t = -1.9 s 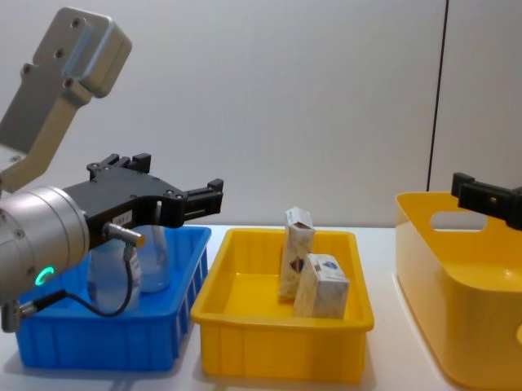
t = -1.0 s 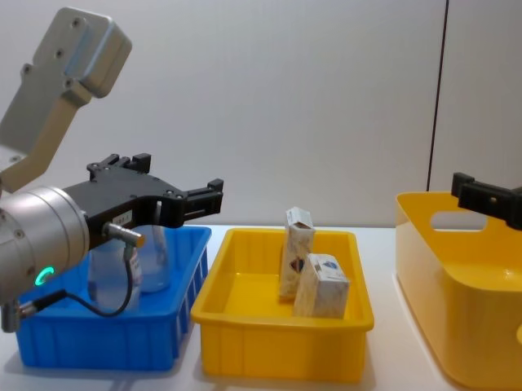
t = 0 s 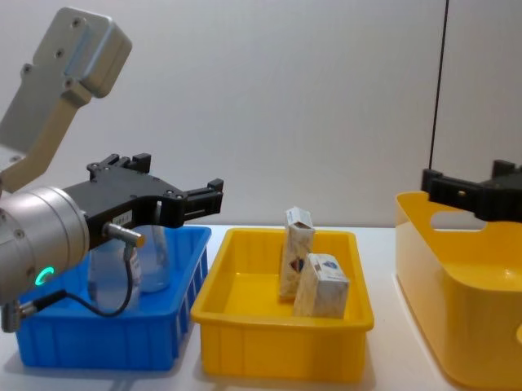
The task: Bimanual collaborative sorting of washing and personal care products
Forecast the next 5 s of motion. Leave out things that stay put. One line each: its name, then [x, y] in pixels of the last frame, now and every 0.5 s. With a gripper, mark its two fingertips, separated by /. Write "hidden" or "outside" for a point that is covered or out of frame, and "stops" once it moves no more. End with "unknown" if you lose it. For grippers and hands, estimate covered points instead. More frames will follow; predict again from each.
white patterned carton: [321, 298] [321, 298] [321, 298] [321, 298] [321, 298] [321, 298] [321, 299] [327, 288] [338, 236] [399, 159] [504, 139]
right gripper: [425, 180]/[496, 170] [381, 192]/[448, 184] [337, 203]/[400, 199] [300, 218]/[360, 214] [293, 243]/[352, 236] [291, 259]/[349, 251] [300, 266]/[341, 259] [312, 253]/[339, 248] [323, 199]/[350, 195] [383, 124]/[410, 121] [486, 103]/[514, 99]

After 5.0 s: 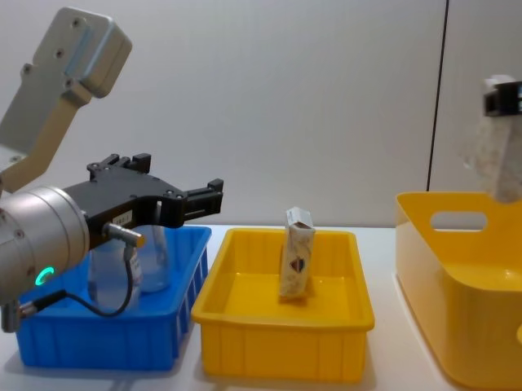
white patterned carton: [504, 139] [520, 262] [513, 292] [498, 303] stops
light blue and white tube: [114, 256] [114, 256] [114, 256] [114, 256] [114, 256] [114, 256] [114, 256] [115, 256] [119, 255] [129, 233] [152, 185]
left gripper: [144, 161]/[218, 187] [140, 160]/[214, 185] [113, 151]/[188, 170] [88, 159]/[163, 173] [80, 181]/[154, 188] [77, 191]/[151, 196] [84, 208]/[154, 211] [97, 224]/[136, 226] [113, 230]/[134, 231] [122, 203]/[140, 203] [142, 154]/[161, 153]
right gripper: [486, 103]/[514, 99] outside outside outside outside [520, 126]/[520, 118] [515, 125]/[520, 116] stops

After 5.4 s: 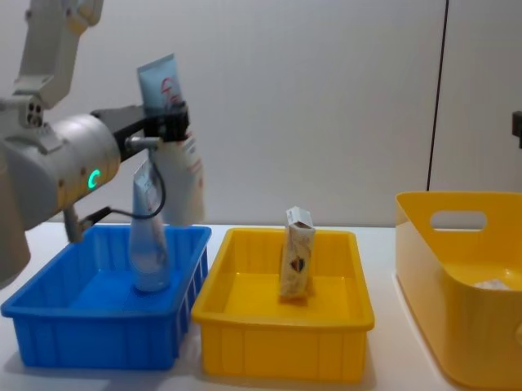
light blue and white tube: [172, 143] [223, 115] [273, 88] [316, 65] [327, 62] [329, 61] [329, 63] [339, 67] [397, 72] [455, 77] hidden
left gripper: [162, 112]/[180, 111] [213, 76]/[232, 76] [264, 39]/[283, 41] [308, 9]/[327, 12] [319, 5]/[338, 7] [322, 3]/[341, 6] [319, 3]/[346, 5] [304, 3]/[360, 4] [297, 5]/[366, 4] [290, 7]/[372, 4] [290, 7]/[372, 4]
right gripper: [515, 124]/[520, 116] [473, 127]/[500, 111] [431, 130]/[477, 107] [390, 130]/[450, 101] [353, 118]/[407, 87] [320, 109]/[367, 80] [303, 102]/[338, 80] [312, 98]/[341, 82] [374, 107]/[404, 91] [436, 116]/[467, 99] [479, 138]/[495, 123]

